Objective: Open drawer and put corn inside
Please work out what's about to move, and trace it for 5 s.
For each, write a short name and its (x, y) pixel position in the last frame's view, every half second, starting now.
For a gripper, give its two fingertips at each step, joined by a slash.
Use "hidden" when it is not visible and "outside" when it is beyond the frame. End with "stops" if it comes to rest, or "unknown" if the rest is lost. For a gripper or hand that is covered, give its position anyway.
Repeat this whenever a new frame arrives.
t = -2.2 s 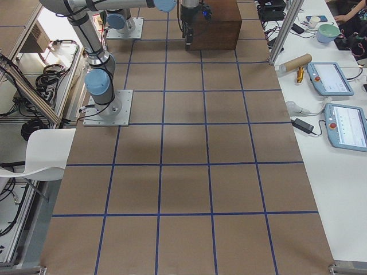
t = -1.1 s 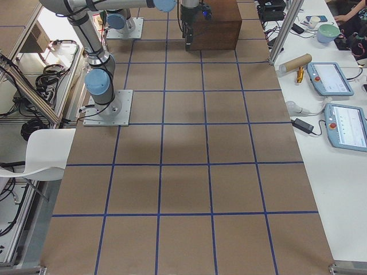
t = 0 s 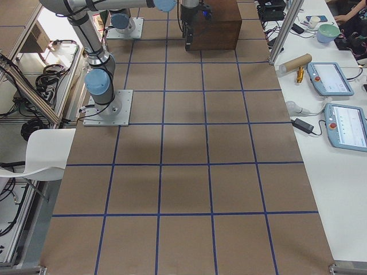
robot's left gripper: outside outside outside outside outside (203, 1)/(205, 3) (204, 4)/(206, 6) (204, 7)/(206, 9) stops

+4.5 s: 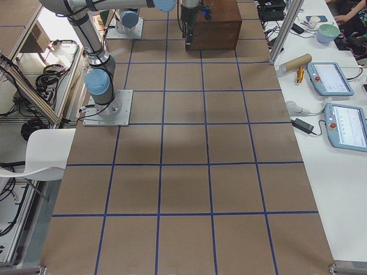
robot's left gripper: (204, 9)/(206, 11) (203, 7)/(205, 9) (202, 4)/(204, 6) (201, 2)/(203, 3) outside/(202, 1) outside/(202, 1) outside outside outside outside/(201, 3) (201, 2)/(201, 7)

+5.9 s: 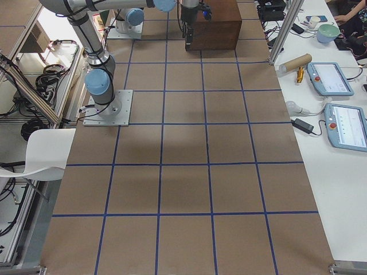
robot's left gripper: (201, 5)/(201, 7) (201, 6)/(201, 6) (201, 5)/(201, 6) outside outside outside (207, 0)/(207, 0) outside/(208, 2) outside outside outside

